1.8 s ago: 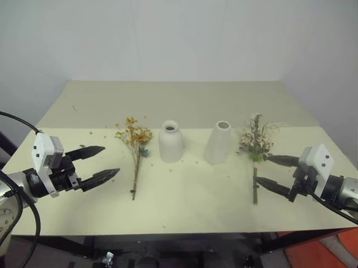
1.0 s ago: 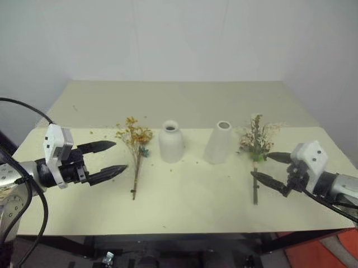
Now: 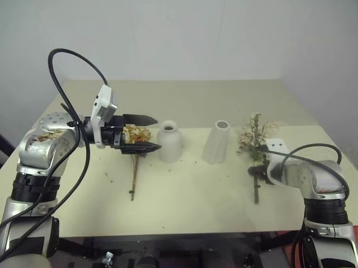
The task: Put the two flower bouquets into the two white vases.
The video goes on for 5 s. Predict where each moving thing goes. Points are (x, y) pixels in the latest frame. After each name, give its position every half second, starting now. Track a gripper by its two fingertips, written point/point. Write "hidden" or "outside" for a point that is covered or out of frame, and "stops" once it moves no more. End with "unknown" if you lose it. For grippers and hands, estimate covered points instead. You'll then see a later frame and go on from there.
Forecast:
white and pink flower bouquet: (257, 151) (253, 146) (294, 53) (246, 38) (245, 40) (243, 49) (239, 61) (235, 69) (235, 78) (235, 86) (233, 92)
left gripper: (158, 122)/(162, 146) (157, 119)/(161, 142) (153, 108)/(161, 130) (151, 111)/(159, 133) (150, 110)/(159, 132) (150, 111)/(158, 132) (149, 111)/(158, 132) (149, 110)/(158, 132) (145, 113)/(154, 134) (140, 117)/(150, 137) (125, 131)/(138, 148)
right gripper: (261, 159)/(249, 170) (259, 157)/(255, 159) (273, 88)/(268, 86) (233, 68)/(227, 66) (231, 69)/(225, 68) (228, 79)/(223, 79) (226, 93)/(221, 92) (224, 99)/(216, 97) (229, 111)/(216, 115) (234, 122)/(216, 133) (233, 136)/(218, 154)

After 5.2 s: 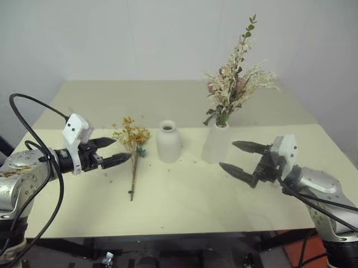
yellow flower bouquet: (134, 151) (134, 151) (134, 149) (122, 113) (129, 36) (156, 32) (168, 51) (169, 60) (167, 69) (168, 76) (173, 86)
left gripper: (116, 140)/(131, 155) (129, 156)/(139, 163) (133, 156)/(136, 158) (119, 126)/(122, 128) (137, 61)/(140, 63) (165, 52)/(167, 54) (177, 70)/(178, 72) (177, 80)/(179, 82) (174, 88)/(176, 89) (175, 93)/(178, 95) (172, 100)/(179, 106)
right gripper: (232, 143)/(219, 163) (227, 140)/(218, 166) (227, 142)/(219, 169) (234, 132)/(222, 155) (237, 134)/(223, 153) (236, 136)/(223, 156) (235, 132)/(220, 152) stops

